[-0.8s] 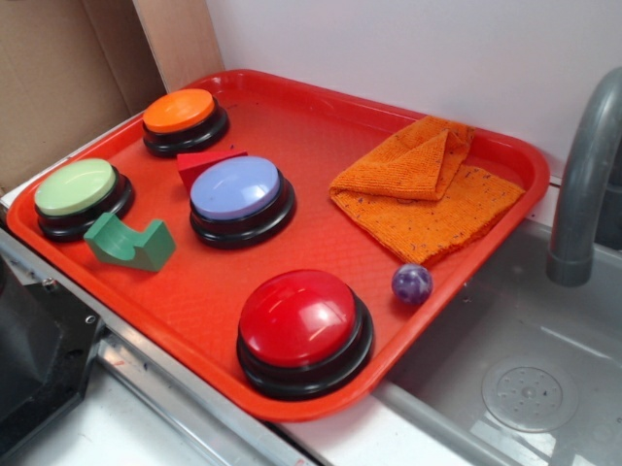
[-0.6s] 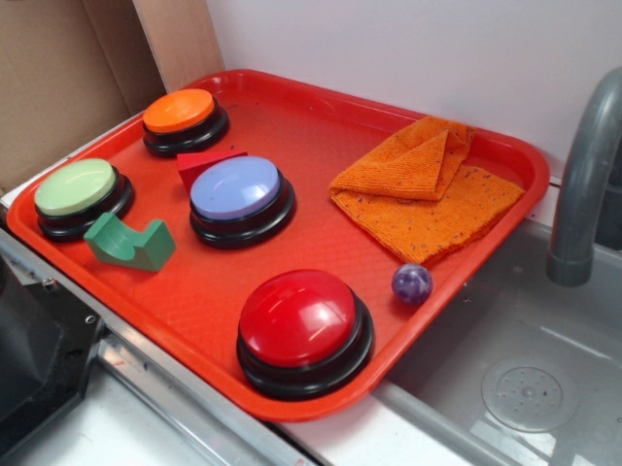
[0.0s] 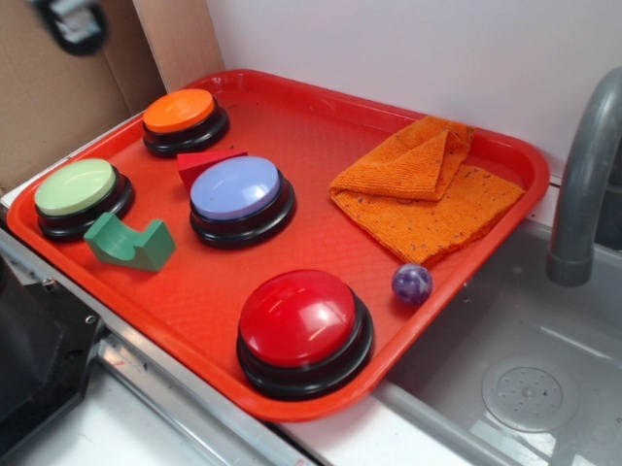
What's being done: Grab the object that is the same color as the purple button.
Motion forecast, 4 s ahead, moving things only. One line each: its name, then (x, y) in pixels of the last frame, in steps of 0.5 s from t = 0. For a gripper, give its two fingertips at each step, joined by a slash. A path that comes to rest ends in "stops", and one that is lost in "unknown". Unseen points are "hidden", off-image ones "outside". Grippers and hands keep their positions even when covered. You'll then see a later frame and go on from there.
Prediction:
purple marbled ball: (412, 284) (412, 284) (412, 284) (412, 284) (412, 284) hidden hidden hidden (345, 157)
robot's right gripper: (66, 6)/(96, 37) (220, 76)/(235, 126) (320, 131)/(329, 187) (401, 194)/(408, 251) (431, 235)/(434, 292) (424, 260)/(427, 314) (416, 269)/(419, 300) (409, 267)/(414, 295) (348, 154)/(363, 177)

